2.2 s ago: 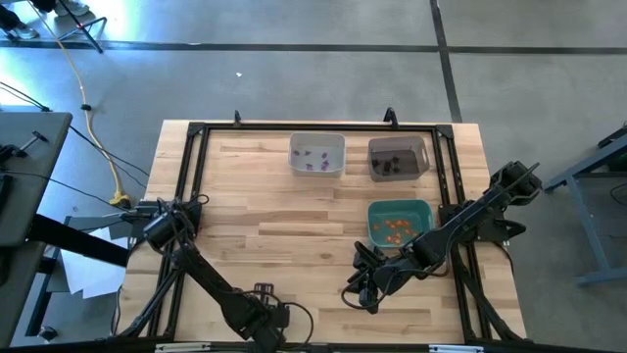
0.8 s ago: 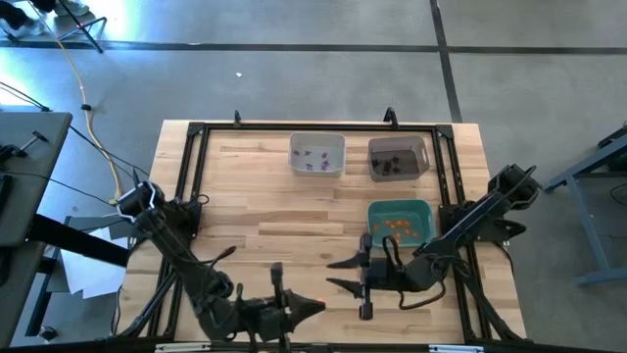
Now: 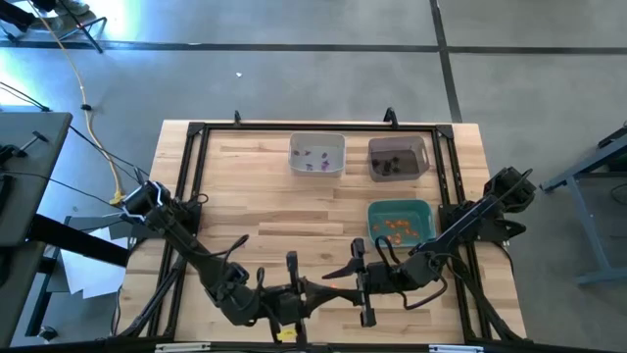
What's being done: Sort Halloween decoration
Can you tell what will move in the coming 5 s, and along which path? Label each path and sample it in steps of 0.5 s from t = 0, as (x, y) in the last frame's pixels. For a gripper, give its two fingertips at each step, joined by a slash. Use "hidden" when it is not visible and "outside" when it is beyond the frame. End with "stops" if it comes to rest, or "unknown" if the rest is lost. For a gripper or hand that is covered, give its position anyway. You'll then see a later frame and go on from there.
small orange decoration: (334, 287) (335, 287) (334, 286) (333, 281) (346, 265) (379, 230) (399, 210) hidden hidden (389, 237) hidden
robot's left gripper: (340, 293)/(340, 293) (341, 293)/(341, 293) (340, 295)/(340, 295) (338, 285)/(339, 296) (329, 287)/(332, 302) (305, 289)/(310, 303) (287, 292)/(294, 305) (287, 292)/(293, 306) (278, 291)/(286, 305) (276, 294)/(282, 307) (268, 262)/(270, 274)
robot's right gripper: (326, 292)/(324, 280) (326, 290)/(324, 281) (325, 286)/(325, 286) (324, 283)/(324, 283) (328, 265)/(328, 265) (361, 224)/(361, 224) (403, 220)/(403, 220) (403, 235)/(403, 235) (395, 242)/(400, 238) (384, 245)/(389, 239) (367, 234)/(371, 227)

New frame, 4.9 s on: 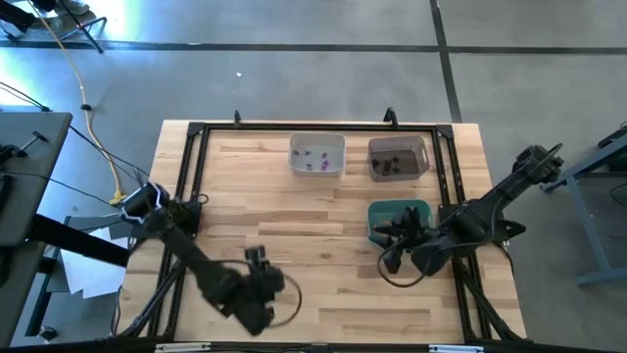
robot's left gripper: (279, 271)/(281, 284) (235, 255)/(235, 266) (206, 234)/(205, 245) (204, 230)/(204, 240) (207, 223)/(207, 233) (198, 224)/(200, 234) (198, 229)/(199, 229) (203, 228)/(203, 228) (227, 228)/(227, 228) (256, 229)/(256, 229) (234, 224)/(235, 228)
robot's right gripper: (370, 237)/(375, 229) (346, 232)/(351, 225) (333, 236)/(336, 228) (330, 233)/(333, 226) (330, 236)/(333, 228) (330, 239)/(333, 231) (332, 244)/(334, 236) stops

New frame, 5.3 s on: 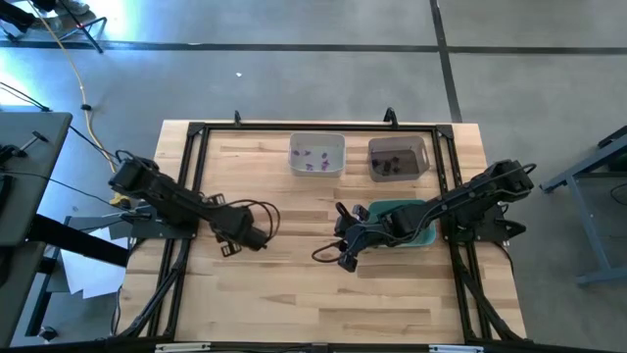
small purple decoration: hidden hidden hidden hidden hidden hidden hidden hidden (295, 185) (305, 176) (313, 170)
robot's left gripper: (219, 219)/(221, 226) (213, 221)/(218, 230) (213, 223)/(218, 231) (214, 221)/(218, 229) (216, 226)/(218, 229) (217, 228)/(217, 228) (233, 219)/(233, 219) (275, 199)/(275, 199) (296, 186)/(296, 186) (308, 177)/(308, 177) (315, 174)/(315, 174)
robot's right gripper: (332, 245)/(335, 237) (331, 245)/(334, 237) (329, 245)/(332, 237) (328, 245)/(331, 237) (328, 245)/(331, 237) (328, 245)/(331, 237) (330, 245)/(332, 237) (338, 215)/(342, 208) (338, 183)/(342, 176) (323, 179)/(325, 170) (320, 179)/(320, 170)

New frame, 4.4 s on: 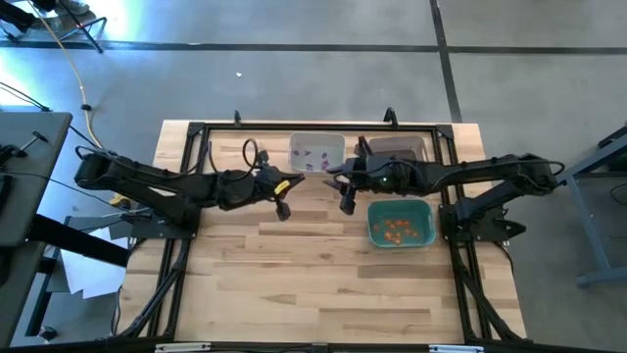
small purple decoration: (303, 176) (313, 176) (309, 142) hidden hidden hidden hidden (277, 174) stops
white translucent plastic bin: (317, 154) (317, 154) (317, 154) (317, 154) (317, 154) (313, 157) (301, 163) (296, 166) stops
robot's left gripper: (304, 177)/(304, 177) (314, 177)/(314, 177) (309, 144)/(309, 144) (309, 146)/(309, 146) (309, 148)/(311, 151) (307, 145)/(311, 151) (285, 174)/(289, 179) (271, 174)/(275, 181) (246, 194)/(249, 201) (244, 213)/(246, 220) (251, 221)/(252, 229)
robot's right gripper: (324, 180)/(327, 172) (320, 178)/(321, 169) (321, 175)/(321, 166) (322, 171)/(323, 162) (324, 167)/(326, 159) (325, 168)/(326, 159) (348, 176)/(351, 169) (358, 178)/(361, 170) (389, 161)/(391, 153) (403, 174)/(405, 166) (401, 182)/(402, 175)

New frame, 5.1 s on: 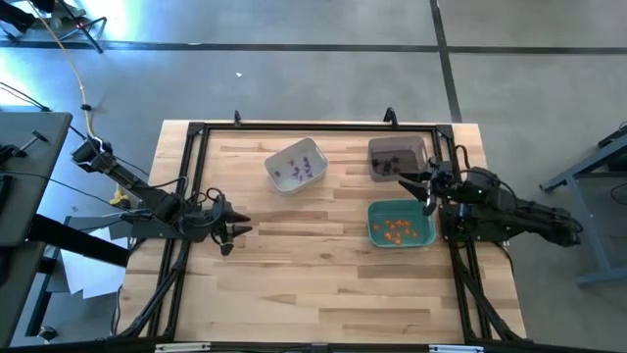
robot's left gripper: (251, 221)/(252, 228) (251, 220)/(252, 228) (251, 220)/(252, 228) (251, 219)/(253, 227) (251, 219)/(253, 227) (251, 219)/(252, 227) (248, 214)/(248, 223) (233, 222)/(231, 232) (230, 225)/(226, 235) (236, 218)/(232, 228) (236, 218)/(232, 227)

